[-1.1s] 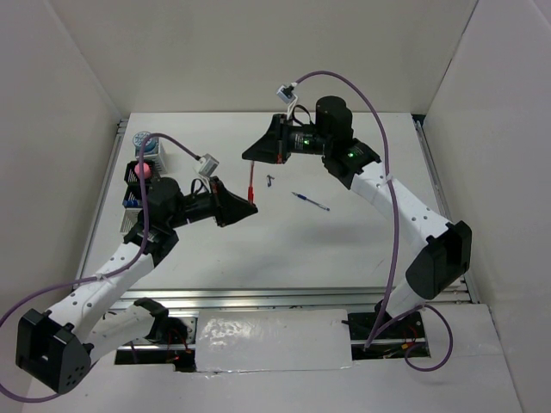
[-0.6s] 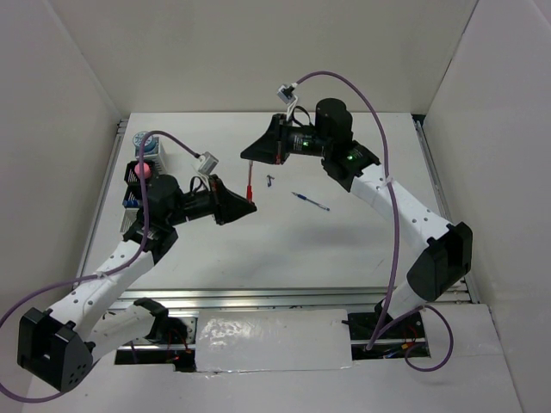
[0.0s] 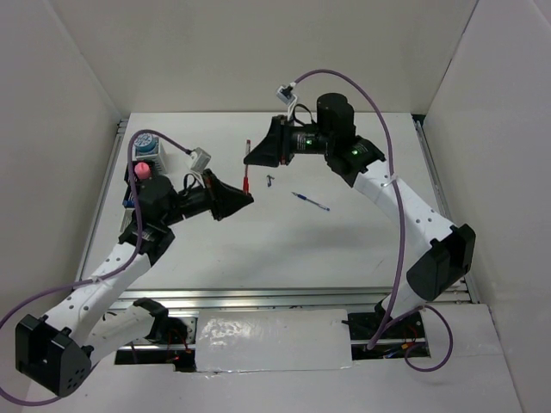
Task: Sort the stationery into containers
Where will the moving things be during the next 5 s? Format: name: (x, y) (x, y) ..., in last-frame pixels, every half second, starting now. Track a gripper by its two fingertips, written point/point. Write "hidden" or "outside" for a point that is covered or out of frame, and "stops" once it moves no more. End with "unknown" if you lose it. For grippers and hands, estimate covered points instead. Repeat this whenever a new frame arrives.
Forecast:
red pen: (246, 168) (254, 170) (260, 180) (262, 190) (262, 201) (263, 205) (268, 216) (269, 192) (255, 194) (242, 199) (238, 197)
robot's left gripper: (251, 195)/(253, 197) (257, 197)/(258, 199) (261, 206)/(262, 207) (261, 220)/(262, 219) (260, 228)/(260, 227) (260, 232)/(261, 231) (245, 219)/(250, 212) (206, 188)/(212, 205) (232, 184)/(237, 199) (237, 173)/(241, 184) (237, 175)/(237, 175)
robot's right gripper: (243, 160)/(247, 158) (286, 103)/(294, 102) (298, 166)/(305, 146) (295, 206)/(292, 185) (271, 206)/(264, 189) (262, 203)/(260, 199) (268, 209)/(268, 208) (273, 195)/(274, 194) (246, 206)/(246, 205) (241, 212)/(241, 211) (239, 219)/(242, 200)

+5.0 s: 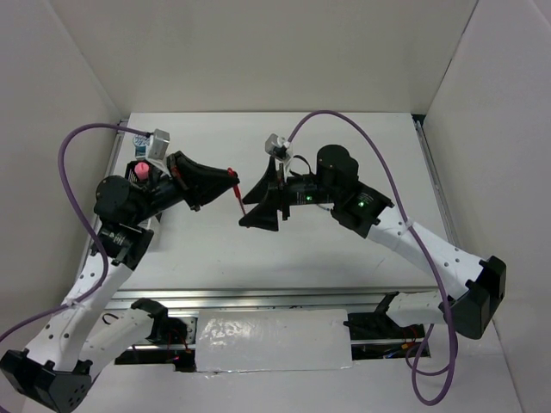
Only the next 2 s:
red pen: (238, 197) (171, 184) (142, 190) (131, 191) (127, 201)
robot's left gripper: (237, 175)/(237, 175) (164, 162)/(164, 162) (144, 174)/(144, 174) (116, 177)/(116, 177) (124, 184)/(124, 184)
robot's right gripper: (239, 219)/(242, 200) (276, 170)/(291, 157) (292, 175)/(308, 161) (293, 180)/(307, 166) (293, 182)/(307, 167)

